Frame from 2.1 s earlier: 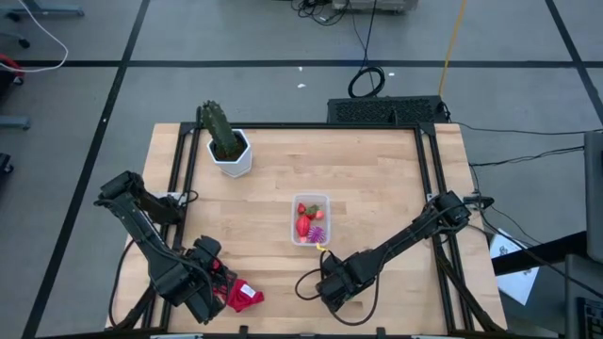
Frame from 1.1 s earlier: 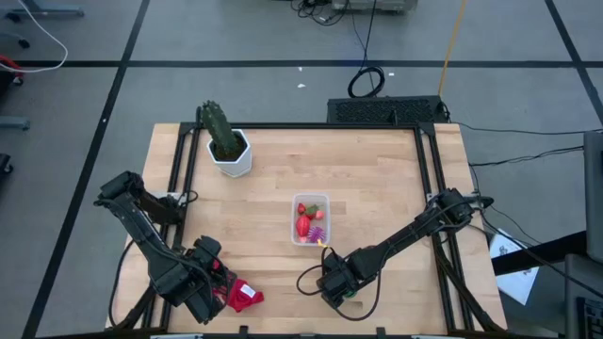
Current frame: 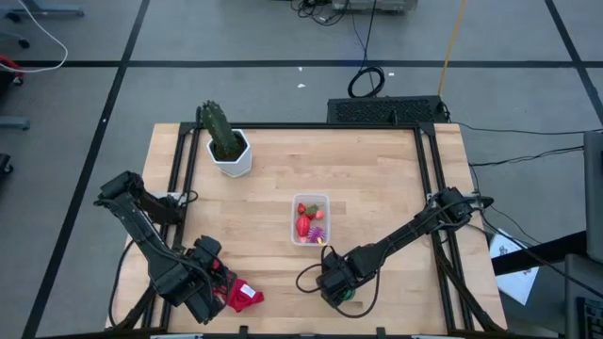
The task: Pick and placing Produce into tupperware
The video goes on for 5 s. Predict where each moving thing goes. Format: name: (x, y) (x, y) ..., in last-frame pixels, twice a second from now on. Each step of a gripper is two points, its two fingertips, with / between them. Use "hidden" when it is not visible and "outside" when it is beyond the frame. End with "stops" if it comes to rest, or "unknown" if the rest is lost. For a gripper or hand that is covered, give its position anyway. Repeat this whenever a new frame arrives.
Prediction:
green toy watermelon: (346, 290) (346, 289) (347, 288) (347, 288) (348, 287) (349, 286) (348, 284) (345, 282) (341, 278) (336, 275) (325, 256)
robot's right gripper: (336, 296)/(352, 278) (336, 296)/(352, 278) (336, 296)/(352, 278) (337, 296)/(352, 279) (338, 295)/(352, 280) (339, 292)/(350, 280) (338, 291)/(349, 278) (335, 289)/(347, 277) (331, 289)/(343, 277) (321, 284)/(332, 272) (310, 261)/(321, 251)

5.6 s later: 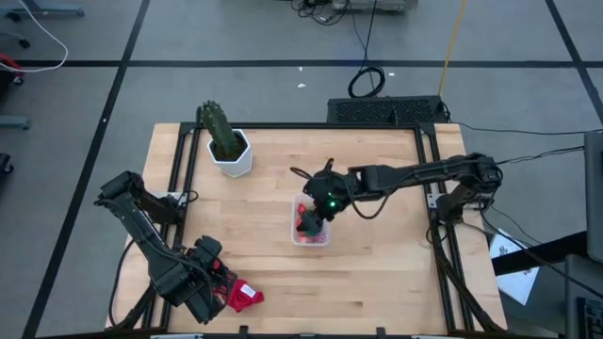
green toy watermelon: (307, 222) (314, 212) hidden hidden (305, 217) stops
robot's right gripper: (297, 229)/(306, 221) (304, 219)/(311, 207) (299, 219)/(305, 202) (301, 230)/(305, 213) stops

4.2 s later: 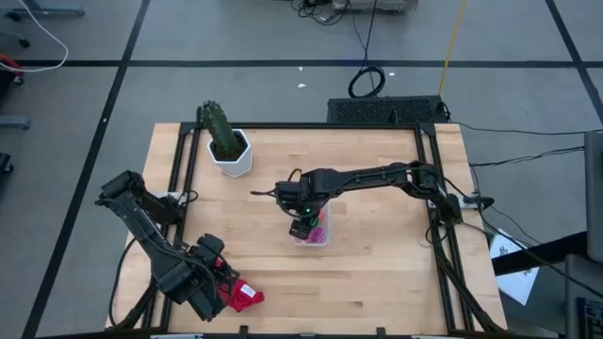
robot's left gripper: (206, 257)/(222, 265) (207, 256)/(222, 265) (207, 256)/(222, 265) (207, 256)/(223, 265) (207, 256)/(223, 265) (208, 255)/(224, 264) (207, 256)/(223, 265) (208, 255)/(224, 264) (240, 255)/(253, 266) (257, 220)/(271, 229) (248, 168)/(263, 176)
robot's right gripper: (300, 229)/(306, 214) (300, 228)/(306, 214) (301, 228)/(307, 214) (302, 229)/(308, 214) (301, 232)/(309, 214) (299, 234)/(307, 217) (326, 222)/(334, 199) (362, 228)/(371, 203) (360, 260)/(365, 232) (382, 248)/(379, 222) (396, 196)/(402, 172)

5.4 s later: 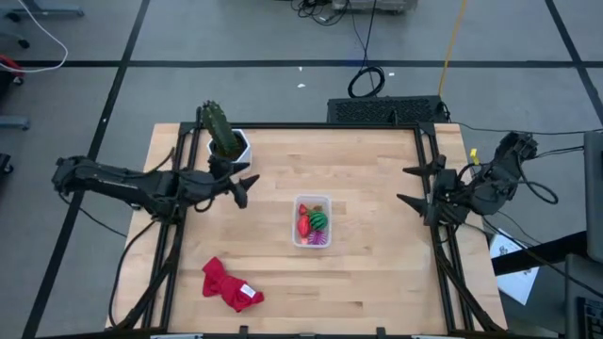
robot's left gripper: (252, 165)/(261, 177) (237, 152)/(248, 161) (208, 142)/(218, 151) (210, 152)/(220, 160) (220, 157)/(229, 166) (209, 148)/(218, 155) (210, 152)/(219, 159) (208, 150)/(218, 156) (211, 150)/(220, 156) (212, 151)/(221, 157) (204, 147)/(215, 151)
robot's right gripper: (397, 194)/(403, 171) (407, 185)/(411, 162) (412, 174)/(417, 153) (395, 188)/(401, 171) (388, 191)/(396, 175) (390, 179)/(402, 164) (400, 167)/(414, 154) (412, 155)/(429, 145) (406, 158)/(423, 146) (411, 148)/(432, 139) (419, 139)/(443, 135)

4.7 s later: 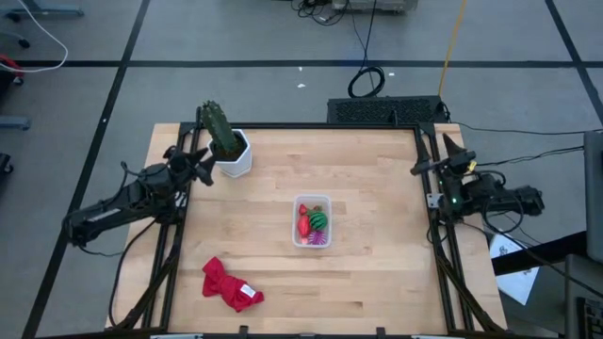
robot's right gripper: (417, 142)/(439, 136) (417, 136)/(440, 133) (394, 145)/(411, 133) (385, 149)/(401, 138) (385, 148)/(402, 137) (385, 150)/(401, 138) (391, 154)/(404, 141) stops

